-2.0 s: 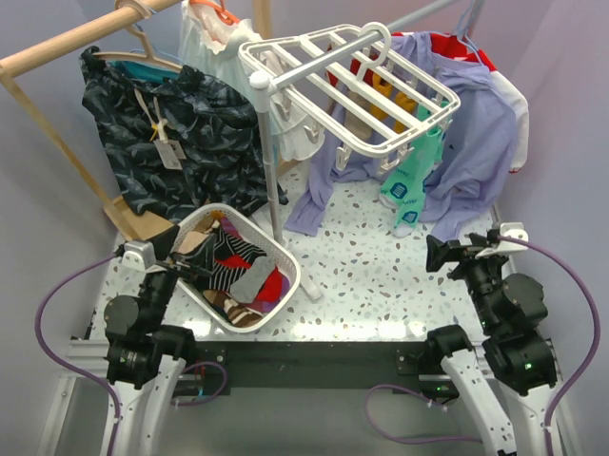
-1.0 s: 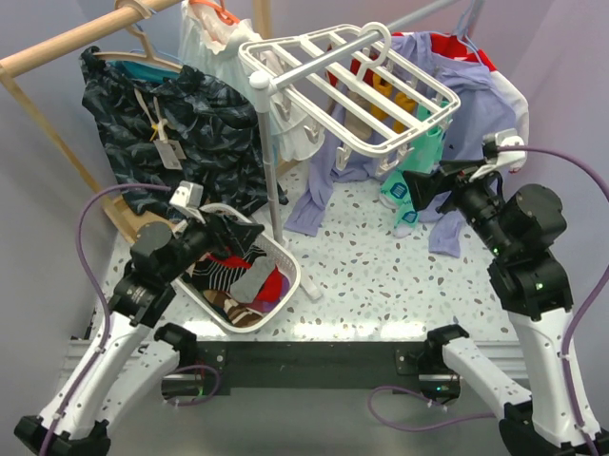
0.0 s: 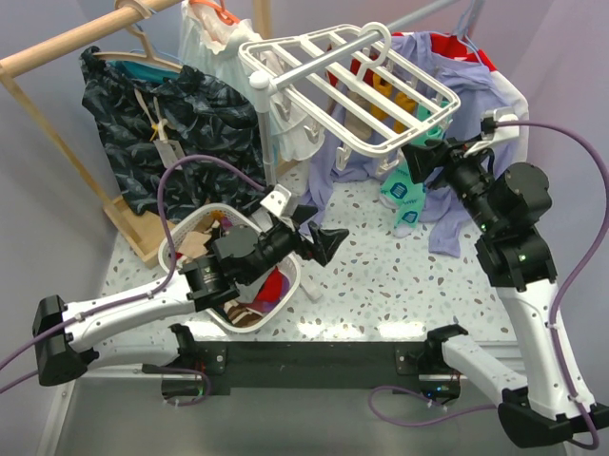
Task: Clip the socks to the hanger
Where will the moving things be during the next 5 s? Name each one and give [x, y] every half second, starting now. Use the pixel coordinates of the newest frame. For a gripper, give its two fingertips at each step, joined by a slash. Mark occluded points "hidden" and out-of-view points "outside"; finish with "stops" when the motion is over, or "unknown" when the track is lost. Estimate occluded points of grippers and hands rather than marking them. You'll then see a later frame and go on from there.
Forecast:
robot's left gripper: [318, 208]/[347, 229] [337, 190]/[366, 217] [356, 192]/[382, 223] [368, 179]/[394, 212] [385, 157]/[407, 184] [399, 150]/[411, 164] [402, 154]/[406, 158] [402, 155]/[405, 159] [402, 156]/[405, 159] [401, 157]/[405, 161] [397, 160]/[401, 163]
robot's right gripper: [405, 144]/[427, 139] [407, 146]/[427, 143] [414, 147]/[431, 145] [418, 143]/[426, 142] [422, 139]/[422, 139] [416, 144]/[416, 144] [413, 146]/[415, 145] [401, 155]/[424, 146] [393, 155]/[414, 147] [394, 149]/[412, 143] [398, 146]/[404, 145]

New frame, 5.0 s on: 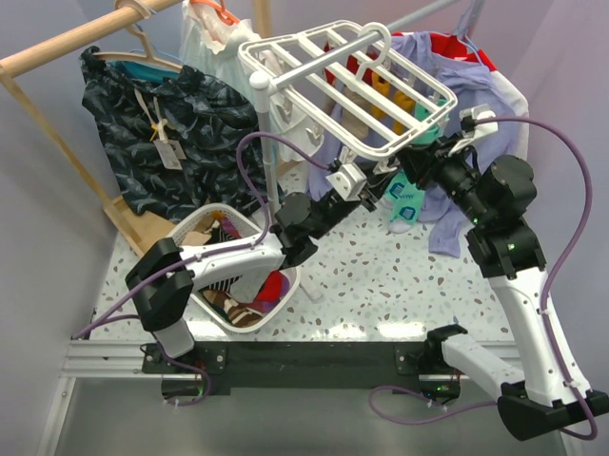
black sock with white stripes: [218, 276] [218, 276] hidden [218, 276] [218, 276] [218, 276] [220, 275] [226, 268] [227, 268] [234, 266] [237, 264]
robot's left gripper: [397, 160]/[401, 163] [363, 161]/[392, 185] [296, 212]/[330, 219] [228, 245]/[261, 238] [206, 259]/[237, 250] [190, 273]/[216, 260] [198, 272]/[206, 269] [213, 252]/[226, 248] [215, 254]/[234, 250] [230, 253]/[249, 252] [232, 256]/[241, 256]

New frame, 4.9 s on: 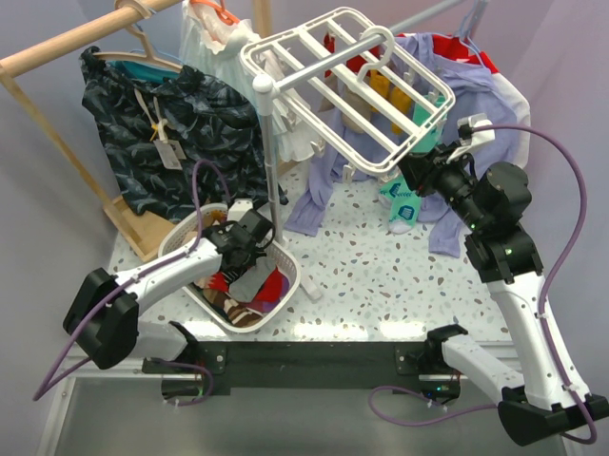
black sock with white stripes: [237, 264] [235, 265] [223, 237] [283, 235] [345, 236] [368, 221] [372, 211] [378, 209] stops
robot's left gripper: [231, 257]/[243, 257] [231, 252]/[231, 252] [230, 198]/[230, 198] [287, 209]/[287, 209] [343, 214]/[343, 214] [364, 202]/[364, 202] [378, 189]/[378, 189] [380, 184]/[380, 184] [382, 184]/[382, 184] [387, 183]/[387, 183] [388, 175]/[388, 175]

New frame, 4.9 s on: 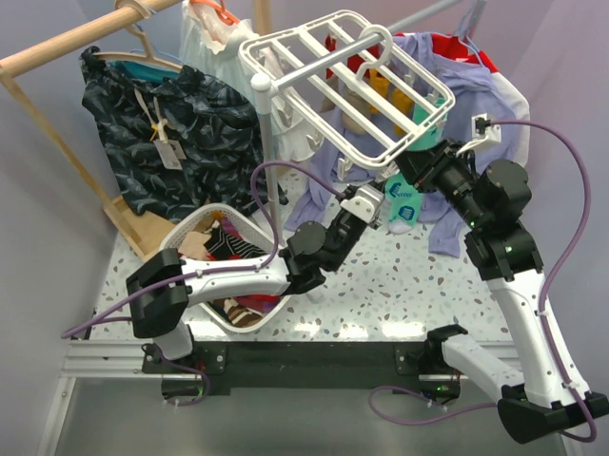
black sock with white stripes: [375, 206] [378, 204] [382, 203] [387, 202] [391, 201] [392, 200] [393, 200] [389, 197] [391, 192] stops
robot's left gripper: [387, 174]/[387, 174] [390, 178]/[390, 178] [393, 178]/[393, 178] [398, 176]/[398, 176] [401, 175]/[401, 175] [401, 175]/[401, 175] [402, 174]/[402, 174] [397, 171]/[404, 176] [367, 175]/[399, 197] [348, 173]/[373, 196] [365, 173]/[384, 195]
robot's right gripper: [396, 153]/[400, 153] [396, 152]/[401, 153] [401, 152]/[405, 153] [401, 152]/[406, 152] [402, 152]/[407, 152] [403, 153]/[408, 153] [402, 154]/[407, 154] [392, 158]/[414, 158] [396, 161]/[421, 161] [397, 164]/[422, 163] [399, 181]/[425, 172]

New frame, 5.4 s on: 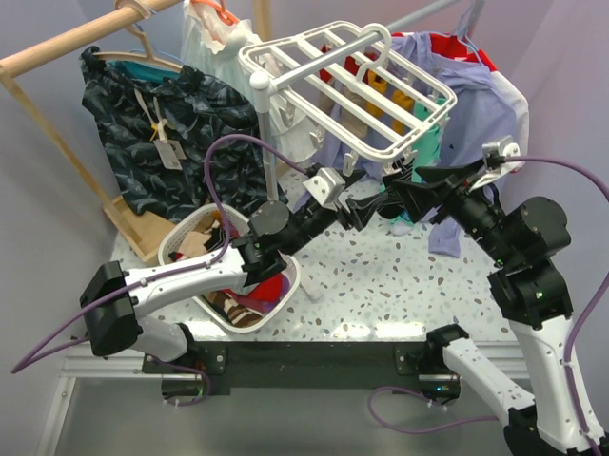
robot's left gripper: [366, 171]/[386, 192] [363, 169]/[384, 188] [364, 170]/[385, 191] [373, 169]/[395, 193] [380, 165]/[395, 181] [389, 161]/[398, 171] [391, 164]/[397, 170] [389, 168]/[394, 173] stops
robot's right gripper: [393, 179]/[416, 166] [388, 166]/[403, 159] [399, 161]/[407, 159] [404, 160]/[405, 160] [404, 162]/[405, 162] [403, 163]/[403, 163] [402, 163]/[404, 163] [400, 173]/[415, 167] [393, 172]/[414, 165] [385, 172]/[405, 166] [384, 163]/[401, 158]

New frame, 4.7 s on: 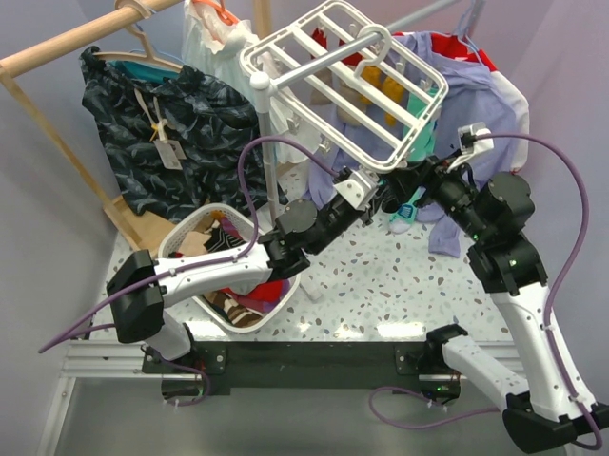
black sock with white stripes: [237, 248] [237, 248] [237, 248] [237, 248] hidden [237, 248] [237, 248] [237, 248] [240, 245] [240, 243] [220, 219]
robot's left gripper: [389, 173]/[394, 178] [389, 171]/[395, 176] [384, 170]/[398, 182] [341, 177]/[375, 199] [259, 232]/[294, 236] [198, 244]/[223, 236] [203, 249]/[216, 244] [207, 248]/[222, 242] [219, 239]/[232, 234] [224, 235]/[225, 234] [199, 207]/[200, 207]
robot's right gripper: [384, 169]/[403, 163] [385, 163]/[400, 158] [390, 160]/[396, 158] stops

